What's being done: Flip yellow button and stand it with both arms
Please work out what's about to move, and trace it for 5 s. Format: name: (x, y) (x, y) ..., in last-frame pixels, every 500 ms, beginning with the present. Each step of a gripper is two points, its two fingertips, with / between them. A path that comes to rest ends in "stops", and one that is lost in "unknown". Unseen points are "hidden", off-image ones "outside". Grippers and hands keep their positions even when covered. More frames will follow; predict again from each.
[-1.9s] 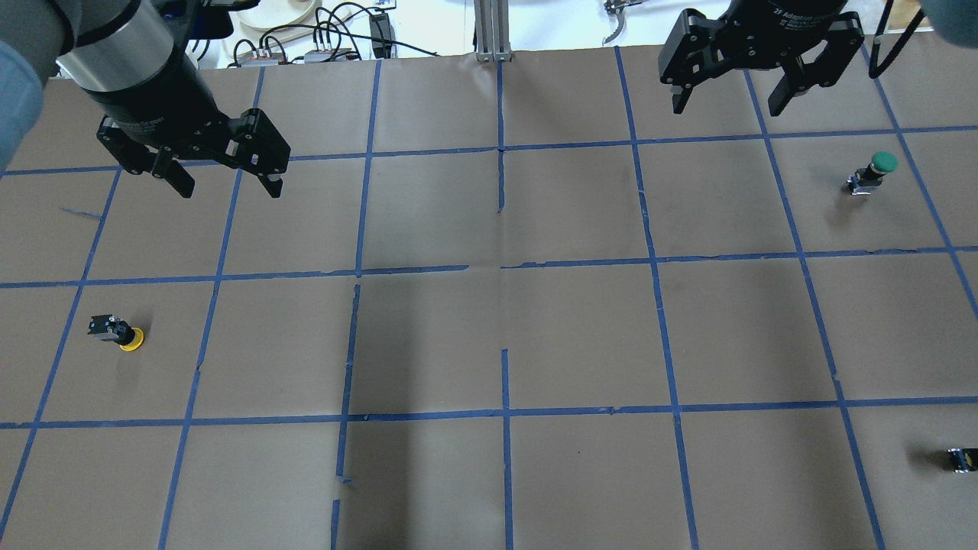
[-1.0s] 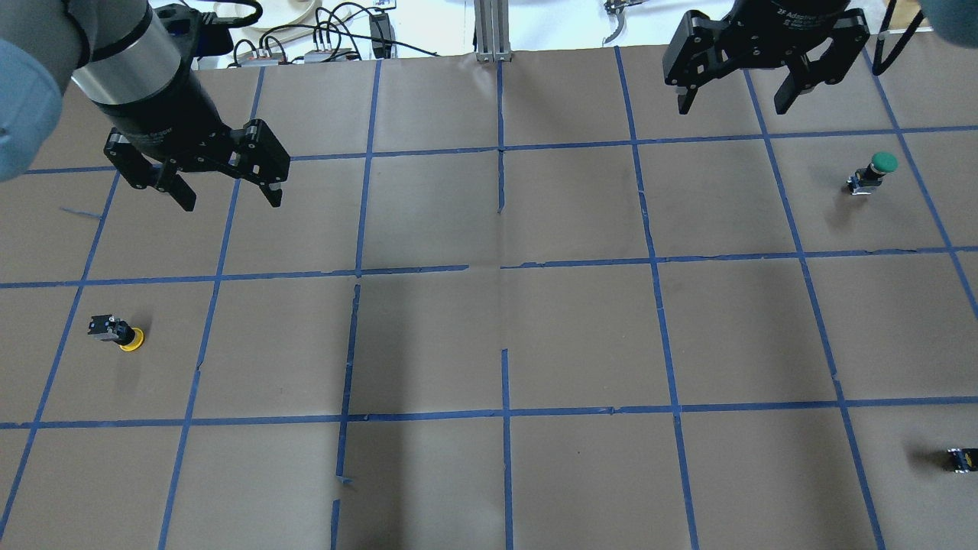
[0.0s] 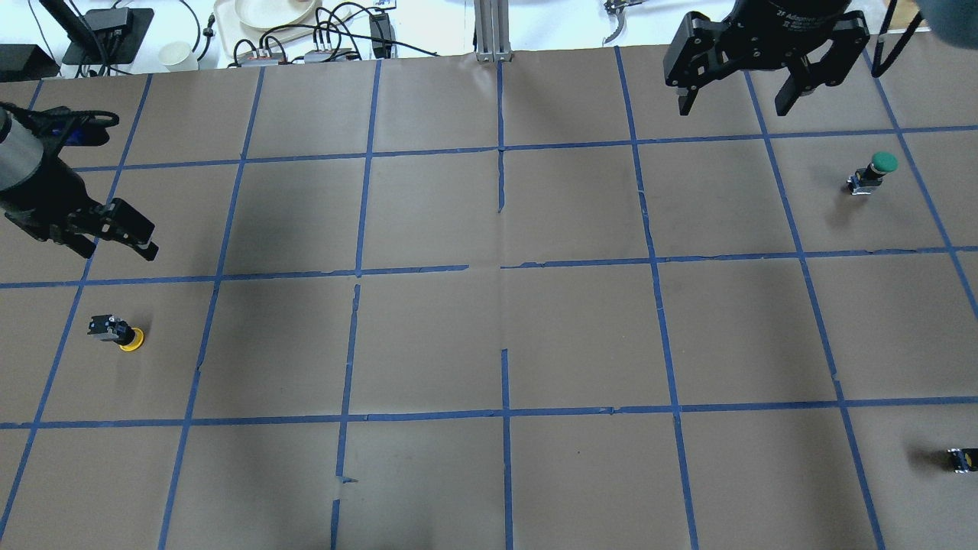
yellow push button: (116, 332) (116, 332) (116, 332) (116, 332) (119, 330) (134, 321) (227, 276) (331, 242) (422, 207) (471, 182) (512, 163)
robot's left gripper: (92, 252)/(151, 254) (71, 297)/(122, 299) (82, 314)/(128, 315) (93, 322)/(131, 322) (100, 323)/(121, 323) (113, 312)/(133, 312) (207, 268)/(221, 264) (322, 237)/(332, 228) (408, 204)/(413, 189) (465, 179)/(466, 158) (494, 173)/(489, 148)
robot's right gripper: (686, 108)/(775, 109) (686, 108)/(775, 109) (687, 108)/(775, 109) (687, 107)/(775, 109) (687, 107)/(776, 109) (687, 107)/(776, 108) (689, 106)/(777, 108) (710, 97)/(796, 110) (768, 110)/(843, 158) (775, 116)/(831, 198) (712, 96)/(755, 198)

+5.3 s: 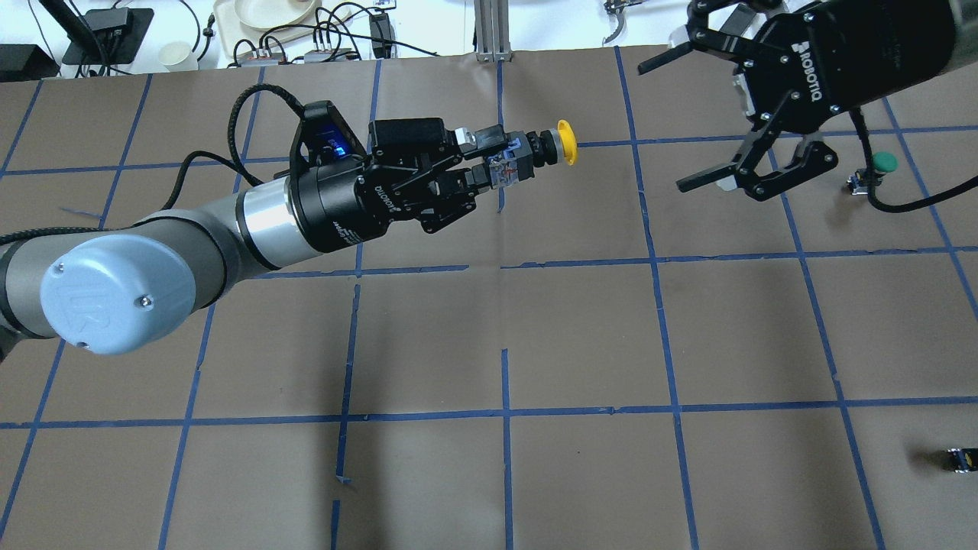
yellow push button: (532, 154) (536, 151) (536, 151) (536, 151) (534, 150) (552, 150) (585, 157) (640, 203) (707, 257) (755, 286) (812, 285)
robot's left gripper: (515, 165)/(508, 138) (522, 161)/(513, 134) (522, 162)/(513, 135) (522, 162)/(513, 134) (522, 162)/(513, 135) (517, 177)/(496, 117) (492, 190)/(482, 119) (445, 232)/(465, 177) (378, 260)/(423, 227) (299, 223)/(364, 213) (237, 174)/(313, 176)
robot's right gripper: (642, 80)/(681, 186) (597, 95)/(633, 194) (547, 89)/(586, 184) (537, 92)/(574, 178) (537, 125)/(555, 166) (539, 123)/(557, 164) (589, 127)/(610, 164) (639, 182)/(665, 203) (698, 237)/(722, 235) (750, 280)/(760, 260) (780, 293)/(776, 267)

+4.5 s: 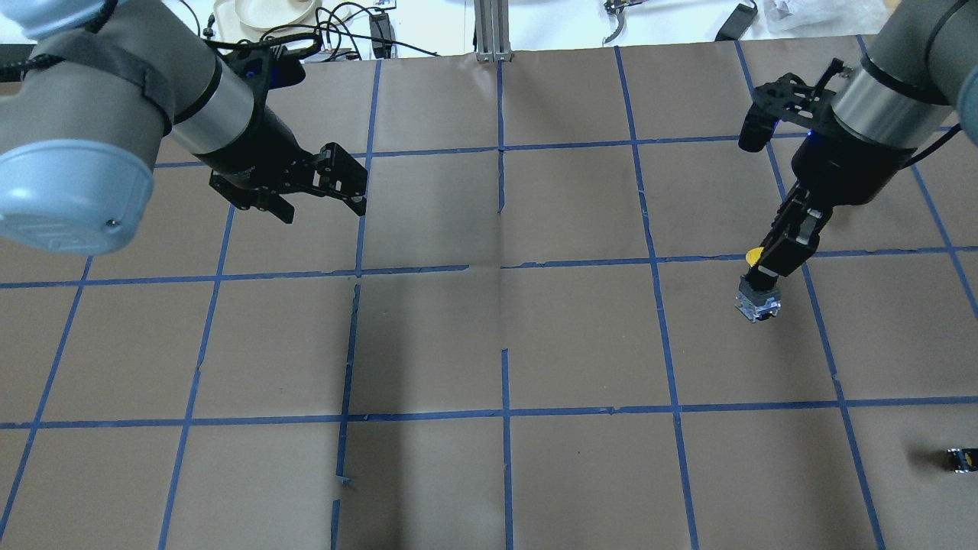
yellow push button: (758, 287) (816, 285) (874, 283) (916, 288) (929, 299) (921, 309) stops
robot's left gripper: (296, 217)/(361, 209) (235, 173)/(312, 176) (232, 173)/(309, 172) (238, 177)/(315, 174) (241, 178)/(317, 175) (240, 178)/(317, 175) (245, 177)/(323, 169) (237, 178)/(316, 174) (223, 180)/(303, 182) stops
robot's right gripper: (753, 281)/(762, 261) (784, 294)/(778, 268) (883, 298)/(867, 272) (938, 294)/(916, 271) (946, 305)/(927, 282) (940, 318)/(917, 290) outside/(941, 254) outside outside (895, 143)/(934, 103) (726, 154)/(807, 138)

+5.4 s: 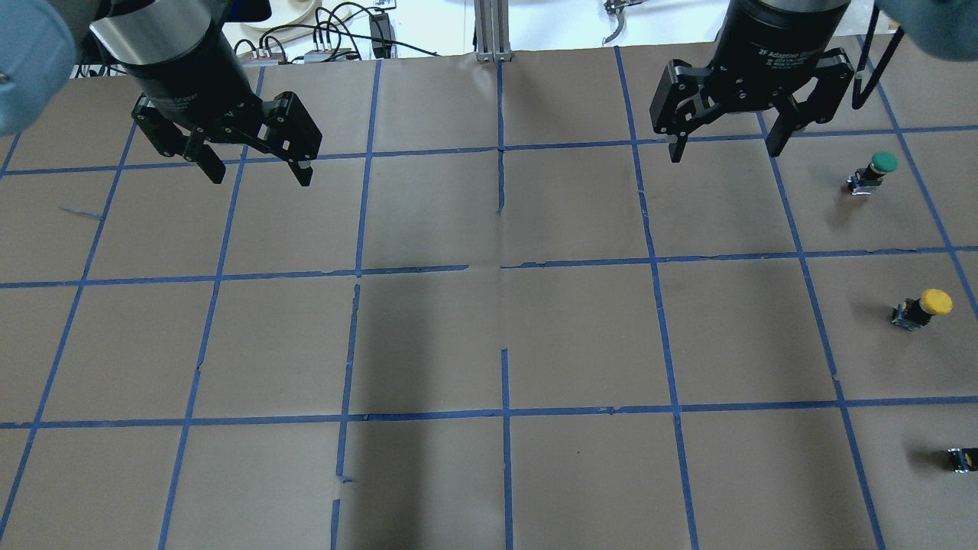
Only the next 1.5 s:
robot's right gripper: (679, 157)/(769, 151) (667, 147)/(756, 144) stops

